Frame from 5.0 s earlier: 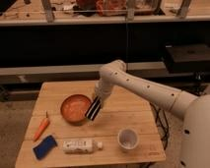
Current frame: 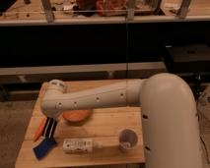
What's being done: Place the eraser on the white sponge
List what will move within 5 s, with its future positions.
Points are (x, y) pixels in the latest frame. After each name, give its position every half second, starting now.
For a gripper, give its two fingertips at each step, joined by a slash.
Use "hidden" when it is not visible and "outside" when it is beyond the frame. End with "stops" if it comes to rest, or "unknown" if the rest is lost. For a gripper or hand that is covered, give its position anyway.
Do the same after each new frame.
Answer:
black and white striped eraser: (50, 127) (49, 128) (47, 129) (46, 129) (45, 130) (43, 131) (42, 132) (41, 132) (39, 133) (38, 134) (36, 135)
robot's right gripper: (48, 116)/(47, 116) (46, 118)/(45, 117) (45, 119)/(43, 118) (43, 120)/(42, 119) (42, 120)/(41, 120) (41, 121)/(40, 120) (41, 122)/(39, 121) (40, 123)/(38, 122) (42, 124)/(34, 122) (44, 126)/(30, 123) (43, 126)/(30, 123)

